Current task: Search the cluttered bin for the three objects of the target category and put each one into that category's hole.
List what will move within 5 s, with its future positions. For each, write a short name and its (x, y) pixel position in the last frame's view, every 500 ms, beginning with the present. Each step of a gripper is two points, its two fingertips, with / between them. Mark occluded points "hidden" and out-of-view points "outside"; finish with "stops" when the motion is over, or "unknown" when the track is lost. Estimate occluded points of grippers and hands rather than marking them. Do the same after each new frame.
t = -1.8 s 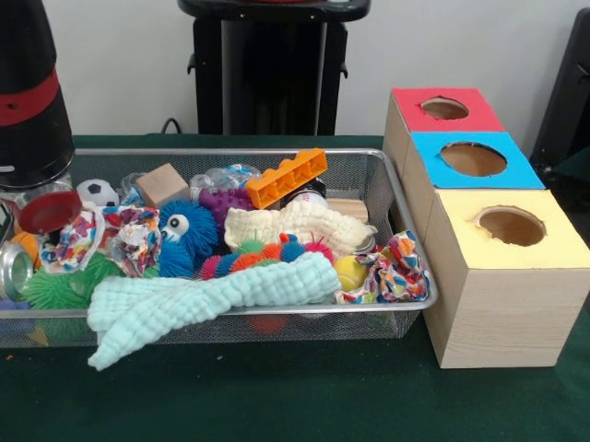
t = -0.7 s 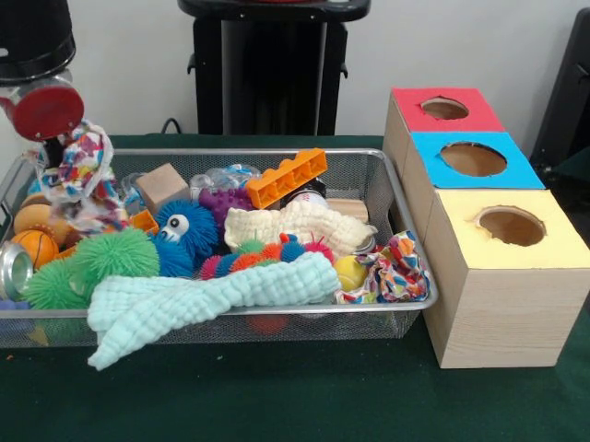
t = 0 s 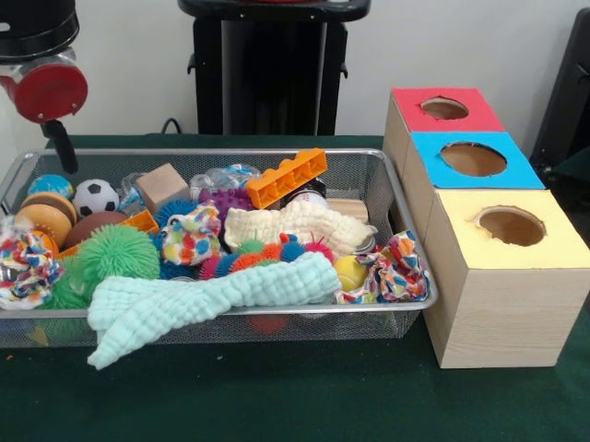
gripper: (54, 141)/(71, 166) (63, 143)/(81, 168) (85, 148)/(105, 173) (188, 187)/(212, 208) (245, 229)/(271, 249) (247, 240)/(271, 260) (246, 249)/(267, 269) (250, 264)/(270, 284) (248, 279)/(268, 298) (256, 251)/(278, 271) (298, 168)/(325, 189)

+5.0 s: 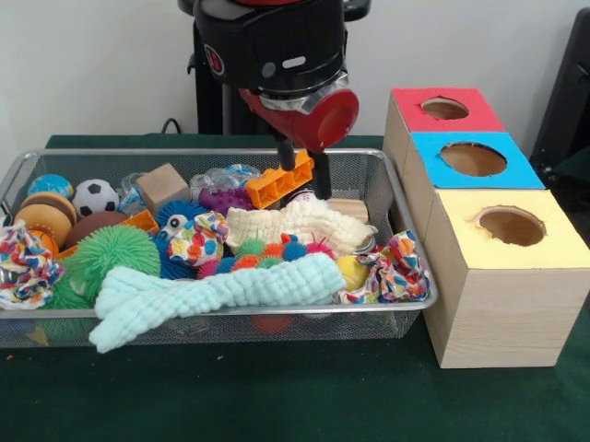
gripper: (302, 162)/(330, 182) (292, 203)/(319, 223) (283, 241)/(307, 261) (264, 273)/(283, 294) (264, 296)/(282, 316) (260, 307)/(277, 328) (265, 316)/(270, 323) stops

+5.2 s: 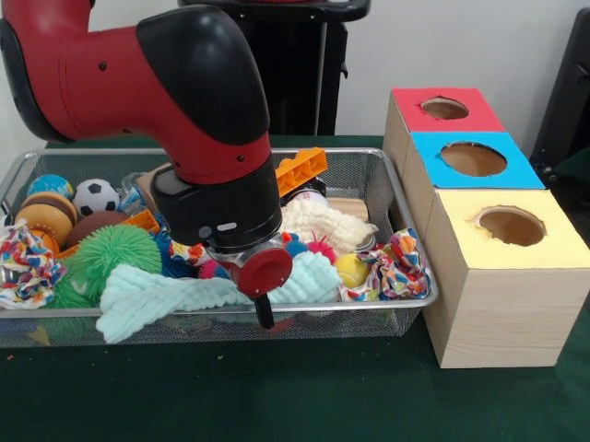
gripper: (266, 314)/(272, 321) (266, 313)/(272, 320) (268, 302)/(273, 308) (268, 301)/(274, 308) (268, 302)/(274, 309) (266, 297)/(277, 310) (279, 269)/(300, 291) (285, 236)/(306, 259) (279, 244)/(298, 267) (270, 257)/(287, 280) (275, 272)/(291, 295)

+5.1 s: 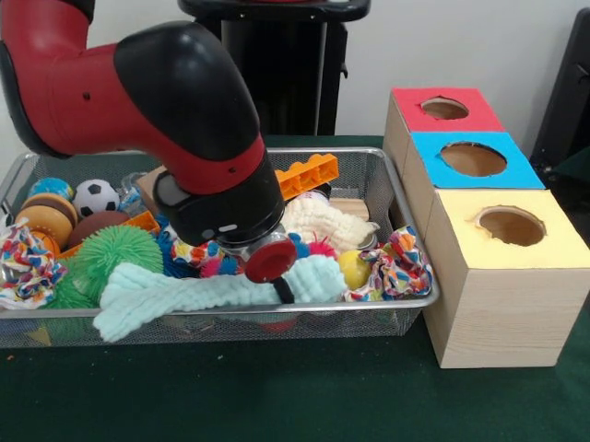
mint green cloth: (211, 294) (211, 297) (205, 299) (205, 298) (204, 279) (203, 246) (193, 231) (169, 198) (121, 131) (88, 73) (77, 38)
multicolored spiky caterpillar toy: (242, 272) (242, 276) (239, 276) (240, 276) (241, 261) (243, 255) (236, 241) (215, 202) (170, 130) (145, 72) (148, 28)
gripper: (276, 276)/(292, 299) (276, 286)/(292, 309) (274, 304)/(275, 304) (276, 305)/(276, 306) (268, 263)/(269, 263) (253, 210)/(253, 210) (241, 198)/(242, 199) (218, 150)/(219, 151) (165, 76)/(165, 77) outside outside

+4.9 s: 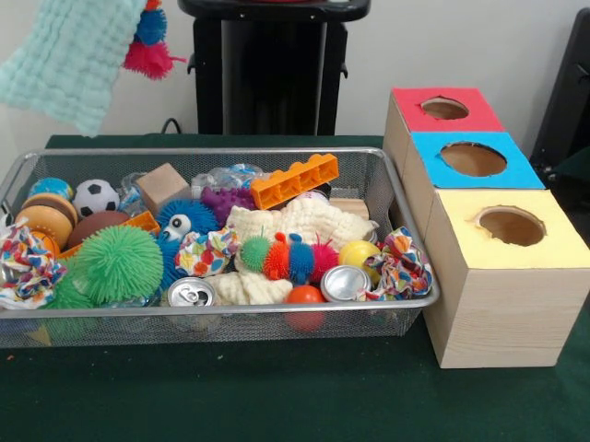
mint green cloth: (78, 39) (74, 37) (89, 52) (112, 78) (129, 93) (148, 108) (175, 120) (213, 134) (233, 141) (219, 142) (209, 140)
multicolored spiky caterpillar toy: (149, 27) (143, 32) (146, 55) (161, 85) (173, 102) (188, 117) (211, 127) (248, 141) (267, 147) (253, 148) (244, 147)
gripper: outside outside outside (152, 16)/(152, 17) (171, 39)/(171, 39) (185, 55)/(185, 55) (208, 69)/(208, 70) (236, 80)/(237, 80) (276, 91)/(276, 91) (264, 93)/(265, 93) (244, 93)/(244, 93)

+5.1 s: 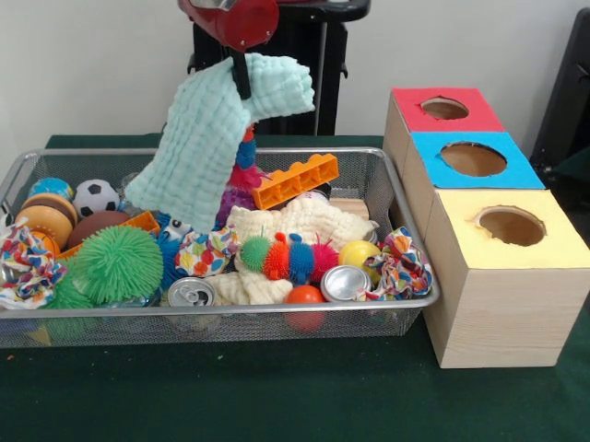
mint green cloth: (208, 139) (202, 130) (189, 126) (182, 133) (186, 136) (202, 131) (196, 122) (176, 129) (142, 137) (144, 133) (142, 122)
multicolored spiky caterpillar toy: (243, 146) (237, 136) (224, 132) (217, 140) (223, 143) (239, 138) (235, 130) (215, 134) (180, 146) (181, 142) (180, 131)
gripper: (245, 92)/(246, 92) (236, 79)/(236, 80) (223, 77)/(223, 77) (216, 87)/(216, 88) (214, 92)/(214, 92) (238, 81)/(238, 82) (235, 72)/(236, 72) (205, 80)/(205, 80) (177, 88)/(178, 88) (178, 81)/(178, 81) (180, 64)/(180, 64)

